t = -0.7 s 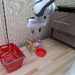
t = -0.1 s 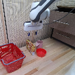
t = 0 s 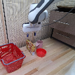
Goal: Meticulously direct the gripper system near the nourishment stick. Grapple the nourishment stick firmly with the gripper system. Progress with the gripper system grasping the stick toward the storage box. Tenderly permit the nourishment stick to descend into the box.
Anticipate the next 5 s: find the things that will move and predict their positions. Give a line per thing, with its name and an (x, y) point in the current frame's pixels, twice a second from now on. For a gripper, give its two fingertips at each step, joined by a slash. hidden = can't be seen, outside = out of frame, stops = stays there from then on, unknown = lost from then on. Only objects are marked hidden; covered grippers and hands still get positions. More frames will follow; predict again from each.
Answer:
yellow snack bar box: (31, 47) (31, 48) (31, 48) (31, 48) (31, 46) (32, 40) (29, 34) (25, 29) (19, 32) (15, 37) (12, 45)
gripper: (35, 35)/(28, 36) (32, 40)/(26, 41) (33, 43)/(27, 44) (32, 44)/(27, 45) (31, 43)/(29, 43) (32, 37)/(30, 37) (30, 30)/(28, 30) (24, 26)/(22, 26) (18, 27)/(15, 27) (12, 32)/(10, 32) (9, 39)/(7, 40)

